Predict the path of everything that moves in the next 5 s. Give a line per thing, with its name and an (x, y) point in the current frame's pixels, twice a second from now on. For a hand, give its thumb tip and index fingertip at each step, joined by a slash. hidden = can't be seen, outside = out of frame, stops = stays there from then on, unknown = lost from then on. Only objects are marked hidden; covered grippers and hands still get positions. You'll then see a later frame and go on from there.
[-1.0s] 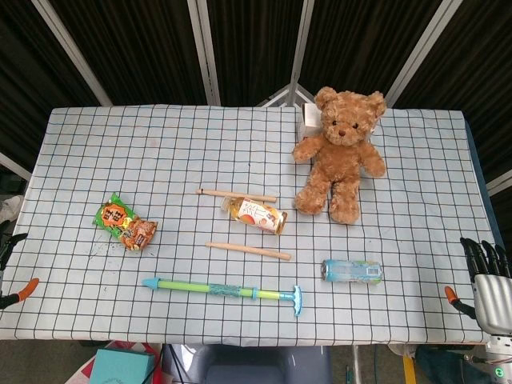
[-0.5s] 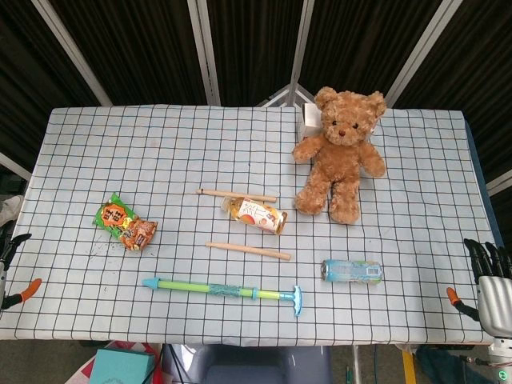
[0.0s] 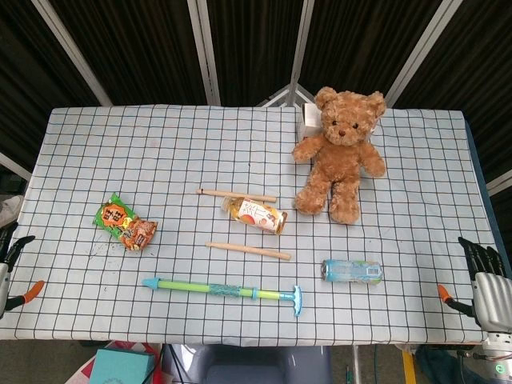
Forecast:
left robot hand: (43, 282)/(34, 238) (34, 278)/(21, 233) (30, 276)/(17, 232) (29, 274)/(15, 231) (28, 273)/(13, 231) (28, 273)/(12, 230) (28, 273)/(12, 230) (30, 273)/(15, 230) (32, 273)/(19, 230) stops
right robot hand: (439, 286)/(459, 238) (414, 241)/(432, 205) (395, 200)/(410, 173) (381, 190)/(395, 165) (373, 183)/(384, 160) (369, 177)/(378, 158) (368, 174)/(377, 160) (368, 172)/(376, 159) stops

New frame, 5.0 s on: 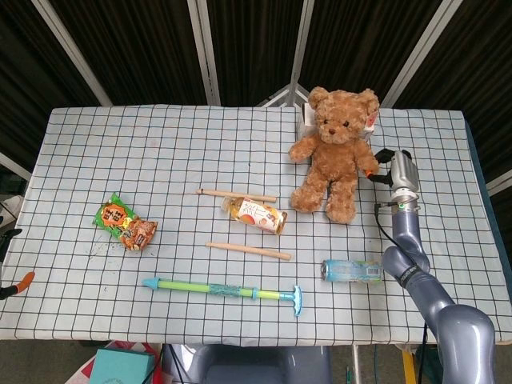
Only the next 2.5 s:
right robot hand: (366, 171)/(374, 158) (368, 171)/(375, 157) (371, 174)/(378, 159) (373, 178)/(386, 157) (392, 209)/(403, 181) (430, 254)/(440, 214)

